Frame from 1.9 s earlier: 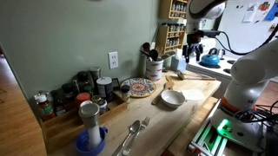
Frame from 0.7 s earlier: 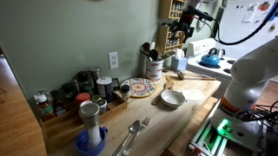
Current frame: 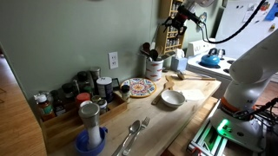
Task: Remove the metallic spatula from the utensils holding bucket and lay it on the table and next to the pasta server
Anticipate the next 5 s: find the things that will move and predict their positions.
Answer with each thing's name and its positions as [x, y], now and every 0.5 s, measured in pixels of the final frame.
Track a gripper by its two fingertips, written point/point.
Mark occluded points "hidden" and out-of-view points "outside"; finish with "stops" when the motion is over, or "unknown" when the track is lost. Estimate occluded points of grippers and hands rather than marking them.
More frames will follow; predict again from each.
metal spatula: [153, 48] [153, 48] [153, 48] [153, 48] [153, 48] [153, 48] [153, 47] [153, 43] [152, 39] [150, 31] [153, 25]
gripper: [174, 39]/[164, 33] [173, 39]/[163, 33] [166, 40]/[156, 34] [163, 42]/[154, 37] [160, 45]/[152, 40] [155, 46]/[152, 44] [154, 45]/[154, 45] [155, 38]/[154, 38] [156, 29]/[156, 29] [158, 19]/[157, 19] [160, 10]/[160, 9]

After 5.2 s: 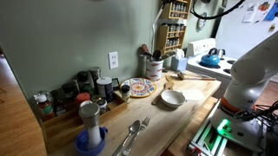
metal spatula: [156, 23] [166, 25] [180, 36] [188, 42] [191, 47] [197, 62] [198, 64] [198, 64] [197, 68] [196, 71] [197, 73]
gripper: [163, 8]/[163, 8] [169, 6]/[169, 6] [178, 18]/[178, 18] [182, 25]/[181, 26] [182, 32]/[181, 32] [189, 53]/[189, 53] [191, 52]/[190, 53] [191, 53]/[190, 53] [190, 58]/[190, 58] [187, 63]/[187, 64] [188, 65]/[187, 66]

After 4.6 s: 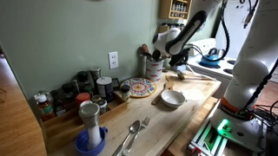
metal spatula: [196, 72] [198, 73] [199, 74] [200, 75] [199, 75] [196, 75] [196, 76] [196, 77] [196, 79] [199, 80] [199, 80]
gripper: [187, 64]/[187, 64] [188, 65]/[187, 66] [191, 68]/[191, 68] [192, 69]/[192, 69] [190, 67]/[190, 68] [188, 68]/[187, 69] [186, 70]/[186, 71] [186, 71]/[186, 71] [188, 69]/[184, 73] [188, 67]/[181, 76] [186, 67]/[178, 75]

